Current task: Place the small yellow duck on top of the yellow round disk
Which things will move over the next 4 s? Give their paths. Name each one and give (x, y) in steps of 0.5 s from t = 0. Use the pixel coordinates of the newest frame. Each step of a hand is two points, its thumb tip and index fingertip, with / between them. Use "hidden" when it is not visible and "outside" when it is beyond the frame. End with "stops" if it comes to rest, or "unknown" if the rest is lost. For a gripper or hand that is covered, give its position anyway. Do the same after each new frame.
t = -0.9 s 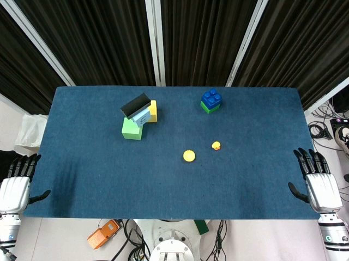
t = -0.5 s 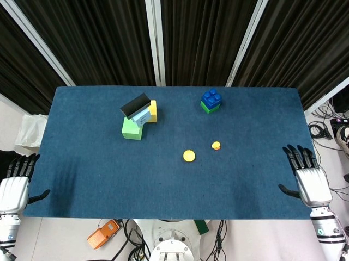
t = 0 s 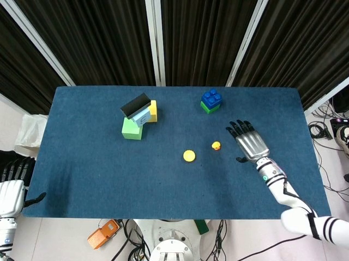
small yellow duck: (216, 146) (216, 146) (217, 145) (215, 143) (199, 148) (189, 152) stops
left robot hand: (45, 193)/(34, 158) (42, 196)/(28, 162) (42, 197)/(28, 162) (42, 197)/(28, 162) (41, 198)/(26, 164) (40, 200)/(26, 165) (40, 201)/(26, 166) (41, 200)/(26, 165) (46, 194)/(32, 160)
right robot hand: (237, 158)/(226, 128) (221, 151)/(216, 135) (215, 150)/(212, 139) (213, 148)/(211, 138) (198, 153)/(194, 144) (189, 157)/(184, 149) (190, 159)/(184, 151) (193, 156)/(182, 142) (250, 147)/(244, 118)

